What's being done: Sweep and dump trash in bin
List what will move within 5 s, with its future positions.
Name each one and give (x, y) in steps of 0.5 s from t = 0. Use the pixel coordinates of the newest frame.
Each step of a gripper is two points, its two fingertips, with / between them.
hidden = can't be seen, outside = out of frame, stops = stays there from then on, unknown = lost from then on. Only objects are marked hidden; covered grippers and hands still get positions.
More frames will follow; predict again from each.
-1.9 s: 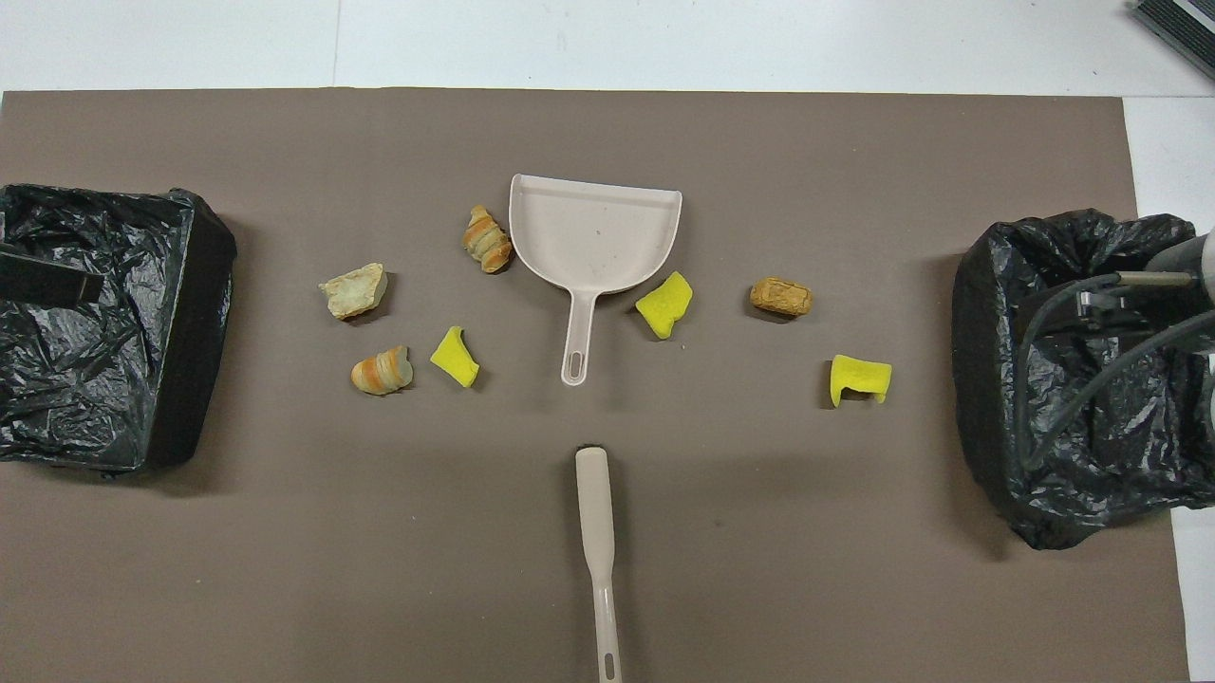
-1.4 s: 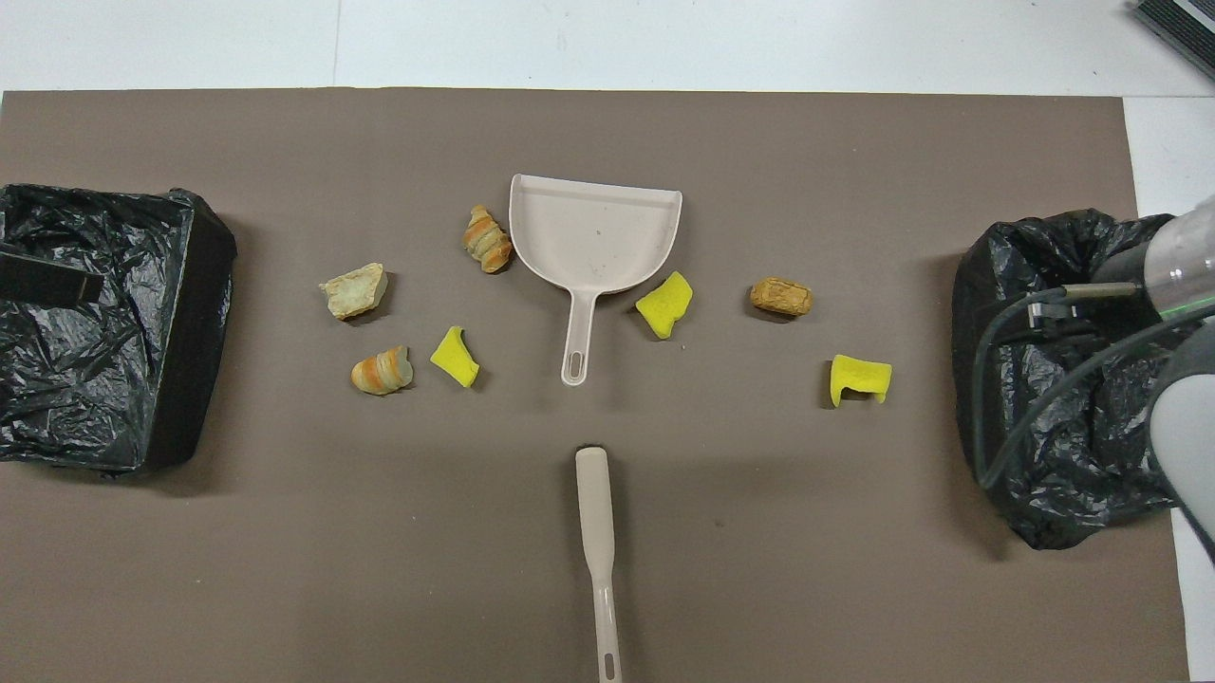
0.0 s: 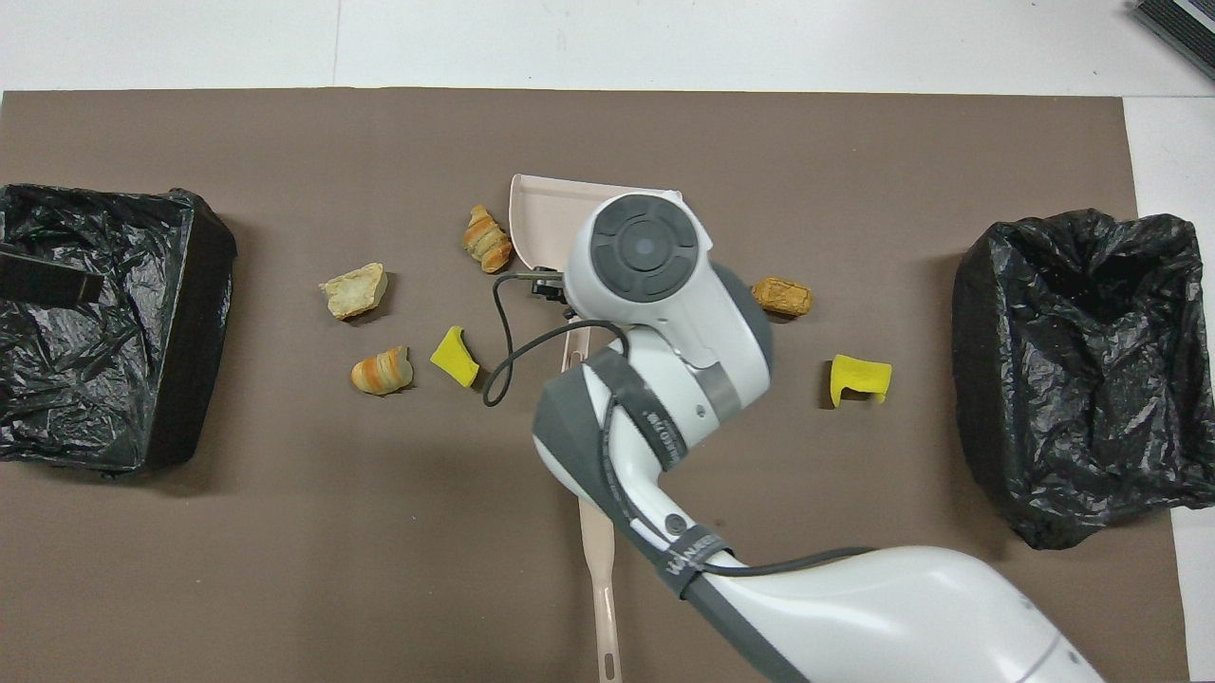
beige dustpan: (592, 254) (592, 254) (592, 254) (612, 225) (659, 208) (692, 233) (709, 261) (698, 279) (693, 277) (679, 275) (633, 295)
beige hand brush: (600, 560) (600, 560) (600, 560) (600, 560) (600, 560) (600, 560) (600, 560) (601, 560) (587, 546) (502, 479) (357, 385)
robot's left gripper: (89, 287)/outside (89, 287)/outside (101, 299)/outside (188, 327)/(83, 301) (404, 468)/(308, 449) (569, 568)/(483, 565) (651, 602)/(576, 605) (640, 603)/(580, 607) (617, 600)/(597, 602) (526, 512)/(505, 516) (375, 420)/(353, 425)
robot's right gripper: (627, 300)/(553, 292) (594, 311)/(527, 308) (600, 334)/(557, 332) (614, 305)/(590, 303) (699, 278)/(674, 283) (785, 274)/(767, 290) (804, 286)/(795, 307) (795, 293)/(788, 315) (793, 290)/(785, 312) (795, 279)/(787, 302) (724, 304)/(719, 328)

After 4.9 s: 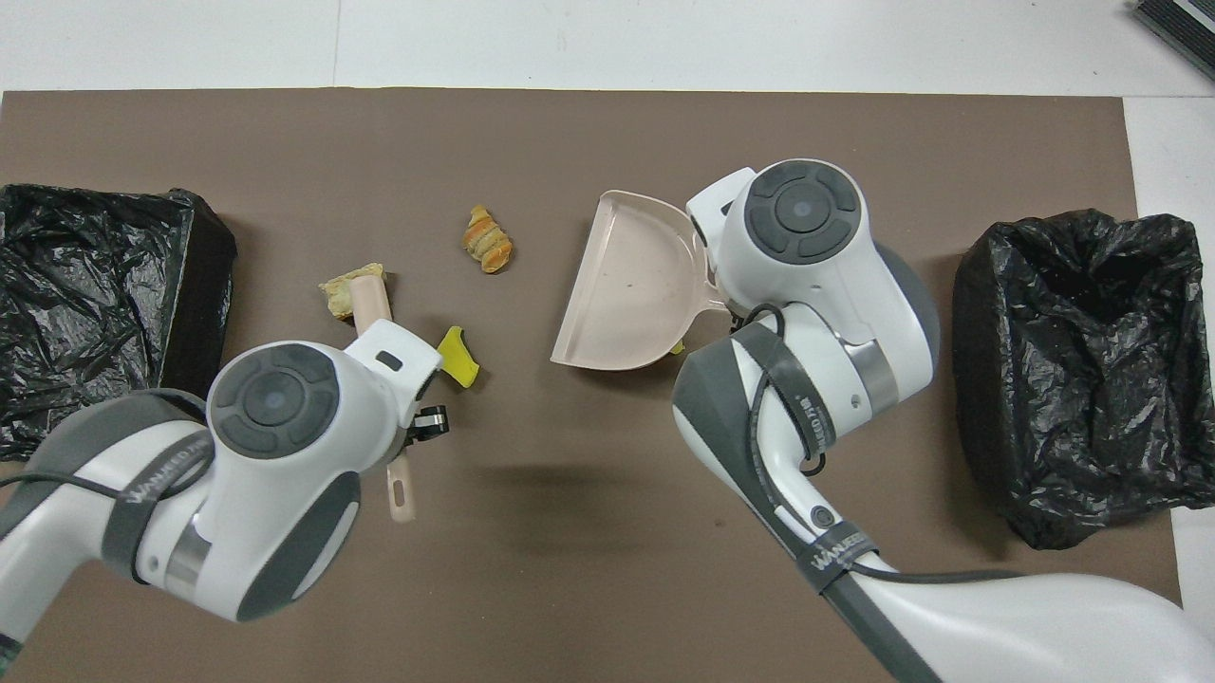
beige dustpan: (644, 286) (604, 318) stops
beige hand brush: (383, 393) (283, 365) (307, 383) (390, 403) (475, 407) (543, 391) (479, 328) (394, 329) (452, 380) (551, 413) (490, 366)
pale bread chunk: (353, 290) (353, 290) (353, 290) (440, 308) (516, 310) (571, 294) (568, 296) (570, 298) (570, 298) (596, 292) (594, 287)
striped bread roll piece: hidden (382, 370) (382, 370) (430, 368) (492, 361) (533, 349) (497, 343) (494, 343) (496, 344) (591, 362) (592, 366)
yellow sponge scrap: (454, 357) (454, 357) (454, 357) (474, 355) (533, 353) (585, 345) (581, 347) (590, 349) (591, 349) (628, 355) (630, 357)
robot's left gripper: (408, 432)/(386, 437) (304, 402)/(283, 406) (324, 418)/(303, 422) (403, 437)/(382, 438) (495, 450)/(476, 450) (562, 429)/(541, 428) (498, 366)/(477, 368) (410, 368)/(390, 371) (463, 412)/(444, 414) (562, 450)/(543, 449) (503, 402)/(484, 403)
robot's right gripper: (746, 293)/(740, 317) (696, 319)/(692, 343) (698, 321)/(693, 344) (701, 320)/(696, 343) (701, 321)/(696, 344) (703, 320)/(698, 343) (703, 319)/(699, 342) (708, 311)/(706, 335) stops

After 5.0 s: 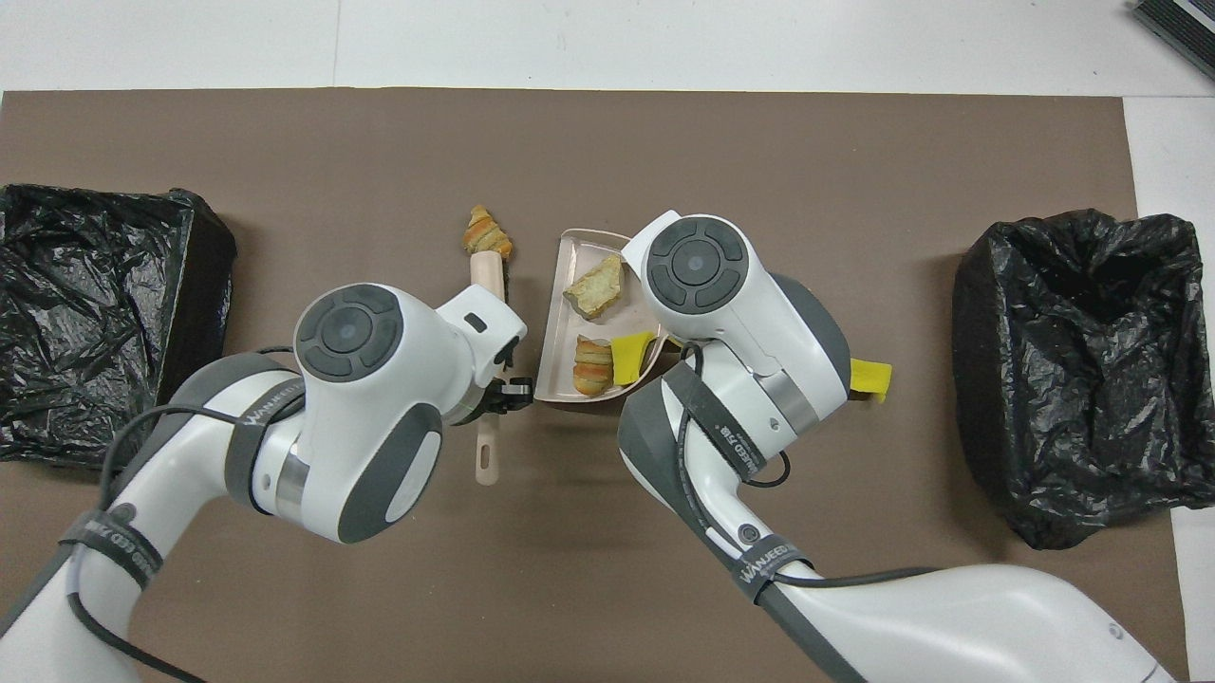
beige dustpan: (613, 319) (613, 319) (613, 319) (613, 320) (615, 321) (631, 322) (689, 291) (811, 263) (976, 258) (1148, 319) (1192, 361)
beige hand brush: (488, 364) (391, 269) (432, 280) (508, 336) (513, 348) (518, 376) (553, 451) (618, 540) (645, 579) stops
pale bread chunk: (594, 286) (594, 286) (594, 286) (611, 302) (623, 308) (635, 308) (695, 276) (819, 249) (982, 246) (1147, 305) (1143, 339)
striped croissant piece: (488, 239) (488, 239) (504, 249) (568, 298) (584, 311) (595, 313) (650, 284) (767, 257) (923, 252) (1090, 312) (1072, 361)
striped bread roll piece: (592, 366) (592, 366) (592, 366) (594, 369) (596, 371) (612, 373) (676, 348) (797, 324) (954, 323) (1129, 383) (1153, 413)
yellow sponge scrap: (630, 357) (630, 357) (630, 357) (632, 358) (634, 360) (649, 358) (715, 328) (841, 303) (1003, 305) hidden (1196, 398)
robot's left gripper: (500, 399)/(480, 401) (398, 314)/(378, 311) (420, 319)/(402, 312) (514, 381)/(496, 375) (535, 393)/(516, 389) (522, 405)/(501, 407) (568, 483)/(549, 486) (639, 579)/(619, 581) (665, 631)/(645, 634) (690, 588)/(624, 598) (565, 384)/(480, 383)
robot's right gripper: (709, 312)/(707, 335) (709, 312)/(707, 335) (708, 312)/(706, 336) (710, 313)/(708, 337) (711, 314)/(709, 338) (722, 305)/(722, 328) (792, 265)/(794, 290) (927, 234)/(930, 261) (1130, 228)/(1131, 256) outside outside

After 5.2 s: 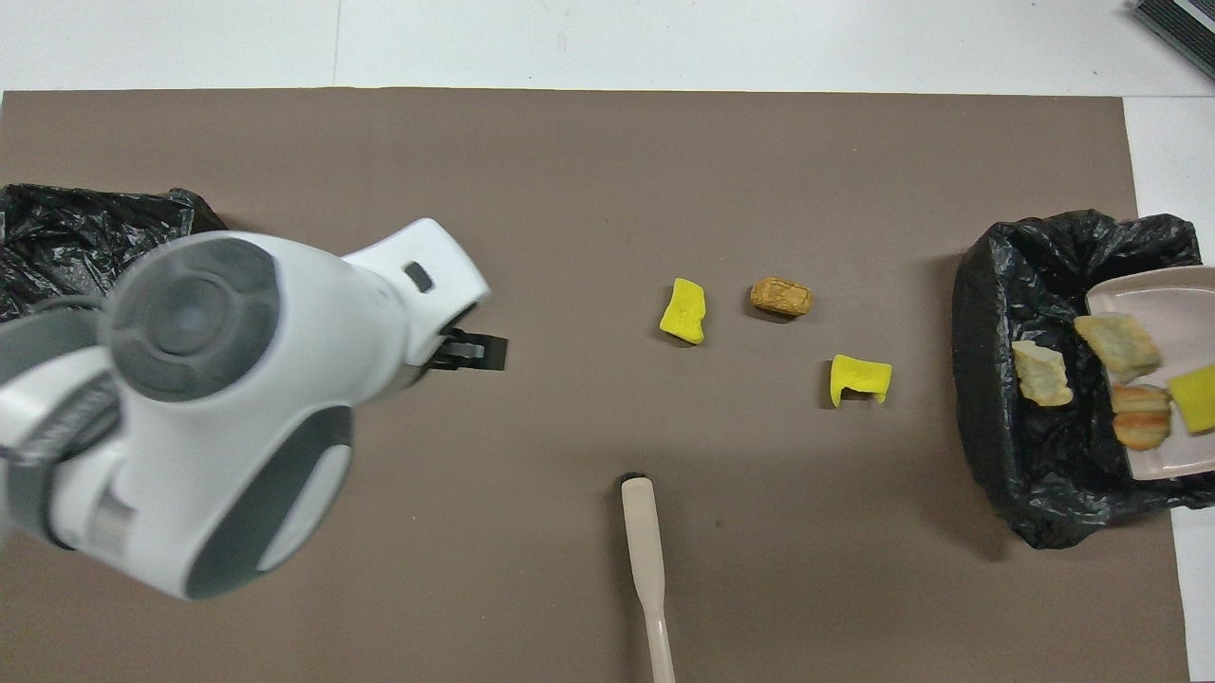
beige dustpan: (1188, 368) (1207, 379) (1184, 383) (1177, 383) (1166, 372) (1078, 349) (931, 323) (831, 298) (782, 282) (752, 273) (679, 258)
pale bread chunk: (1118, 343) (1073, 355) (1073, 355) (1073, 355) hidden hidden (1073, 355) hidden hidden hidden (1073, 355)
striped bread roll piece: (1139, 415) (1083, 436) (1082, 436) (1082, 436) hidden hidden (1082, 436) hidden hidden hidden (1082, 436)
yellow sponge scrap: (1196, 398) (1125, 424) hidden hidden hidden hidden (1141, 459) hidden hidden hidden (1141, 459)
robot's left gripper: (471, 346)/(379, 338) (195, 300)/(80, 284) (101, 311)/outside (85, 327)/outside stops
robot's right gripper: outside outside outside outside outside outside (1087, 358)/(1076, 388) (950, 352)/(934, 376) (894, 354)/(875, 376) (873, 350)/(853, 370) (739, 351)/(715, 363)

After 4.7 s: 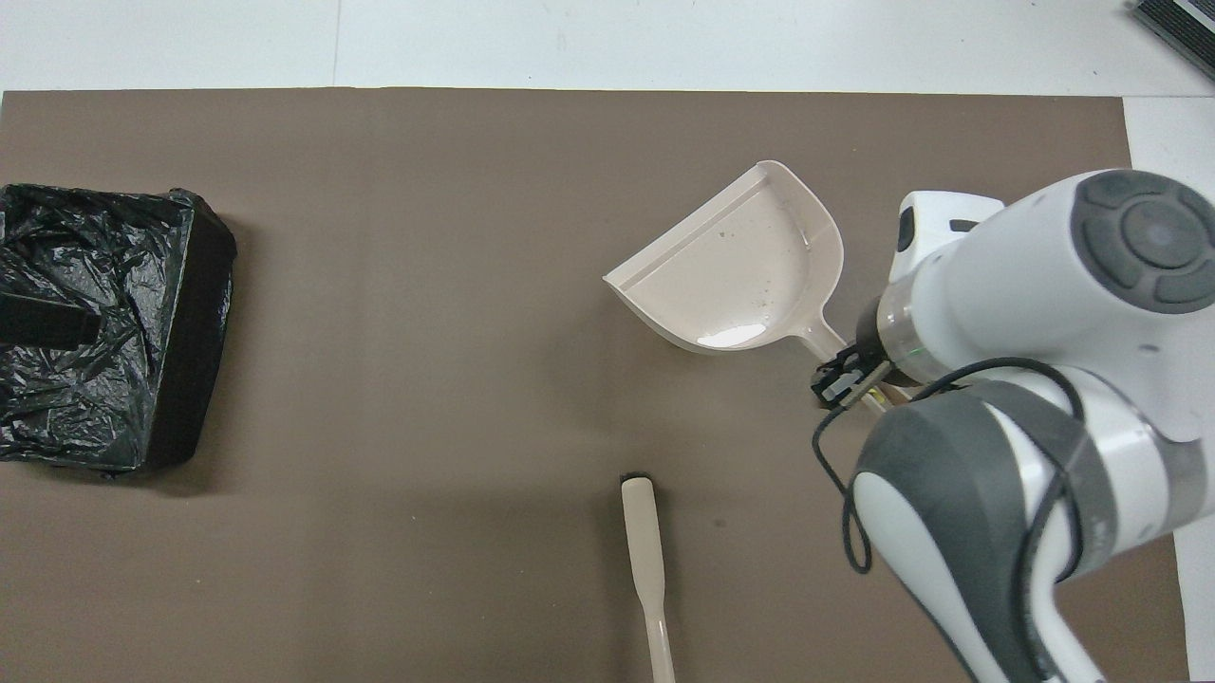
beige dustpan: (742, 269) (651, 253) (587, 280) (560, 296) stops
robot's left gripper: (86, 329)/outside (86, 329)/outside (86, 329)/outside (86, 329)/outside (86, 329)/outside (92, 333)/outside (257, 350)/(144, 319) (498, 360)/(411, 344) (594, 370)/(522, 366) (598, 370)/(527, 368) (598, 377)/(546, 378)
robot's right gripper: (845, 353)/(823, 372) (706, 345)/(682, 354) (588, 373)/(565, 374) (594, 373)/(545, 376) (656, 383)/(579, 391) (739, 425)/(658, 436) (745, 444)/(664, 453) (766, 492)/(688, 501) (775, 525)/(698, 535) (767, 562)/(690, 573) (745, 583)/(669, 596)

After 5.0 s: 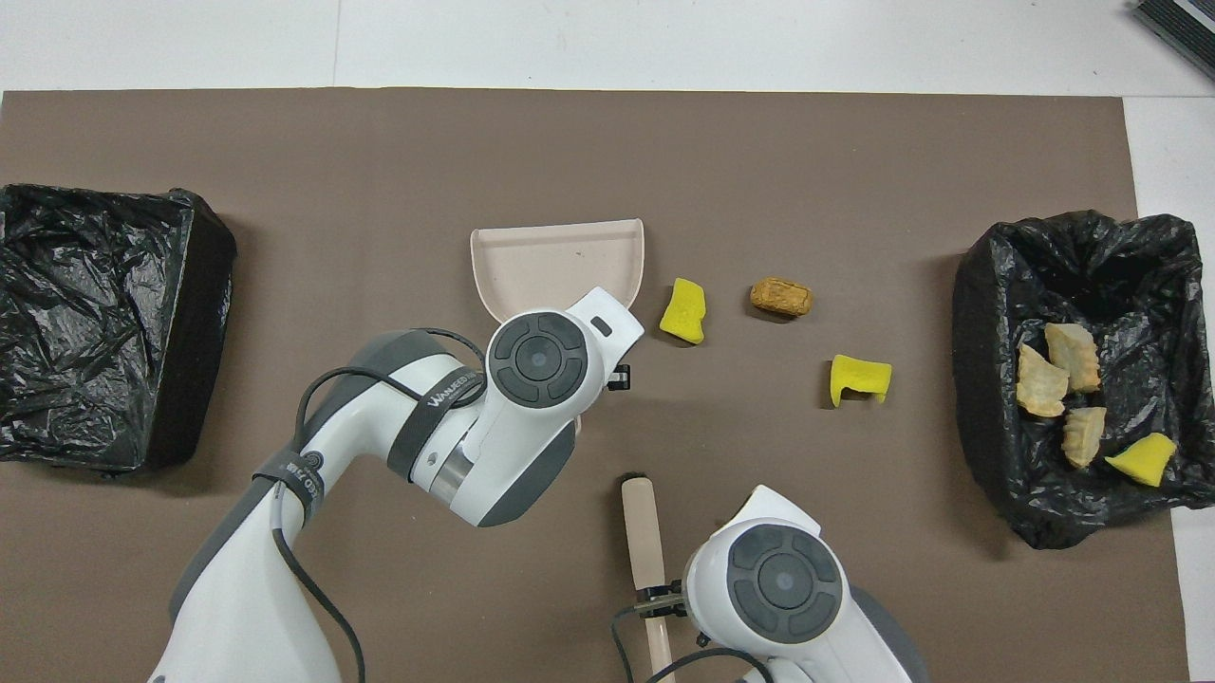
beige dustpan: (560, 296) (547, 273) (517, 227) (520, 269) (556, 310) (577, 332) (577, 342) (576, 350) stops
beige hand brush: (647, 584) (647, 584) (647, 584) (648, 583) (653, 568) (717, 505) (834, 444) (860, 450) (848, 433) (792, 395) (727, 400)
yellow sponge scrap: (683, 311) (683, 311) (683, 311) (683, 311) (683, 311) (683, 311) (683, 311) (683, 311) (683, 311) (673, 313) (645, 319)
brown bread nugget: (780, 296) (780, 296) (780, 296) (780, 296) (780, 296) (780, 296) (780, 296) (780, 296) (773, 289) (750, 274) (721, 262)
notched yellow sponge scrap: (860, 379) (860, 379) (860, 379) (860, 379) (860, 379) (860, 379) (860, 379) (862, 378) (833, 356) (753, 324) (678, 332)
robot's left gripper: (597, 377)/(546, 377) (558, 350)/(534, 350) (485, 318)/(462, 308) (439, 329)/(425, 310) (462, 352)/(453, 330) (491, 374)/(483, 352) (487, 384)/(480, 361) (485, 394)/(478, 371) stops
robot's right gripper: (744, 584)/(668, 597) (713, 618)/(643, 625) (680, 627)/(624, 632) (678, 643)/(640, 646) (667, 631)/(646, 632) (722, 571)/(700, 571) (837, 493)/(815, 490) (889, 531)/(869, 525) (850, 480)/(830, 475) (813, 438)/(794, 438) (718, 457)/(699, 461)

